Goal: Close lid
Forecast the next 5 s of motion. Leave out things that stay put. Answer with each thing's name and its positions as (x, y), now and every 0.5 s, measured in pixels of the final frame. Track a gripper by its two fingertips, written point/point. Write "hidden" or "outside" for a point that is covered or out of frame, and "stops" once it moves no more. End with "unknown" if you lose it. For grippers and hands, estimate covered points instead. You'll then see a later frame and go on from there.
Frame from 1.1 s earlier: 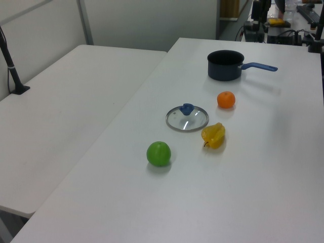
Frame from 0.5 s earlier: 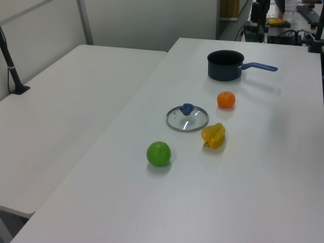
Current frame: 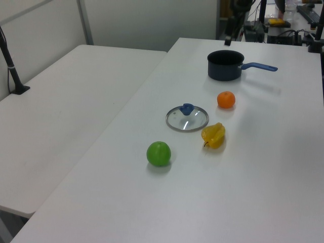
glass lid with blue knob: (187, 117) (187, 117) (187, 117) (187, 117) (187, 117) (187, 117) (188, 117) (191, 111) (197, 82) (215, 59) (231, 48)
gripper: (233, 42)/(226, 49) (207, 76)/(198, 84) (197, 100)/(186, 110) (195, 106)/(183, 116) (191, 109)/(180, 118) (189, 107)/(178, 117) (188, 110)/(179, 118) (192, 107)/(183, 114) (197, 74)/(188, 81) (221, 46)/(212, 52) (234, 43)/(225, 47)

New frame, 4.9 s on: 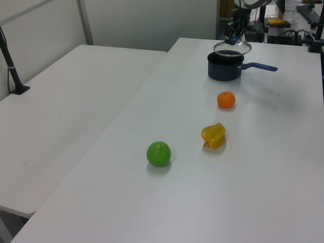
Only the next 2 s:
glass lid with blue knob: (232, 48) (226, 53) (226, 55) stops
gripper: (235, 42)/(226, 46) (229, 48)/(221, 52) (228, 49)/(220, 54) (228, 50)/(220, 54) (231, 48)/(219, 54)

